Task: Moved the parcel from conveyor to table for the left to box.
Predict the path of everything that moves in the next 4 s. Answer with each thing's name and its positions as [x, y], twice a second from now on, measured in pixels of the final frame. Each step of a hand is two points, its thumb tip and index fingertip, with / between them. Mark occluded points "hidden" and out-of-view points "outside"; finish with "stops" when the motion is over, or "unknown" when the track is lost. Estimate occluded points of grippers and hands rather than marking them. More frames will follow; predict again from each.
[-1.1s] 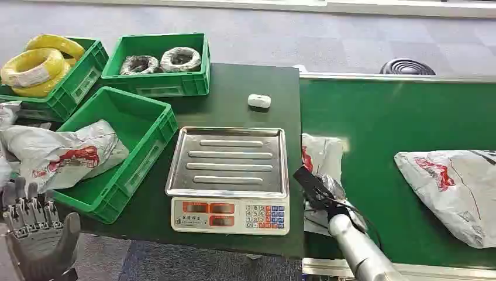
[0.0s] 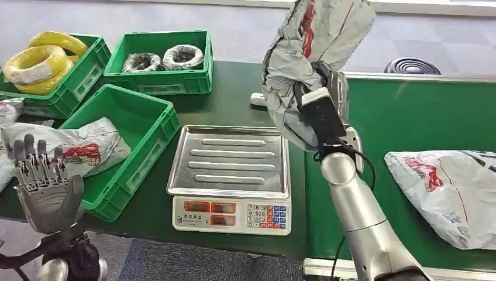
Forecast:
crumpled white parcel with red print: [313, 66] [269, 114] [224, 161] [225, 161] [233, 159] [197, 105] [123, 80] [88, 94] [68, 107]
large white parcel with red and black print: [452, 195] [447, 194] [442, 193] [437, 193] [432, 194] [425, 193] [419, 192] [414, 191] [409, 191]
left robot hand: [77, 176]/[42, 141] [112, 167]/[81, 130] [147, 157]/[119, 118] [198, 161]/[181, 112] [226, 159]/[212, 140] [184, 97]/[170, 84] [108, 76]/[87, 43] [78, 88]/[38, 44] [64, 104]/[2, 58]
right robot hand: [296, 85]/[316, 64] [267, 131]/[279, 92] [237, 176]/[242, 119] [300, 146]/[336, 85] [369, 156]/[449, 92] [377, 175]/[455, 117] [379, 176]/[455, 121] [380, 180]/[454, 129] [383, 189]/[454, 142]

